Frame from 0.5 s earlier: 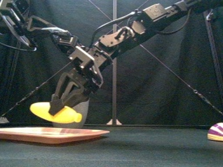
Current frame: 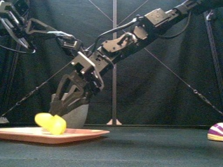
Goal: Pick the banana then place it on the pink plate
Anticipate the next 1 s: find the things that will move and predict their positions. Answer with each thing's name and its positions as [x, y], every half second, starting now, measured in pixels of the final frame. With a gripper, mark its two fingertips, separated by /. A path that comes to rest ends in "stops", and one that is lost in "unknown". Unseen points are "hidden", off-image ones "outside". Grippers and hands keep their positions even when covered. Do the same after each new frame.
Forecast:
yellow toy banana: [52, 123] [44, 126] [44, 126]
left gripper: [59, 33]/[58, 35] [59, 35]/[57, 37] [57, 38]/[56, 41]
right gripper: [51, 115]/[56, 117] [95, 61]/[97, 67] [130, 50]/[130, 56]

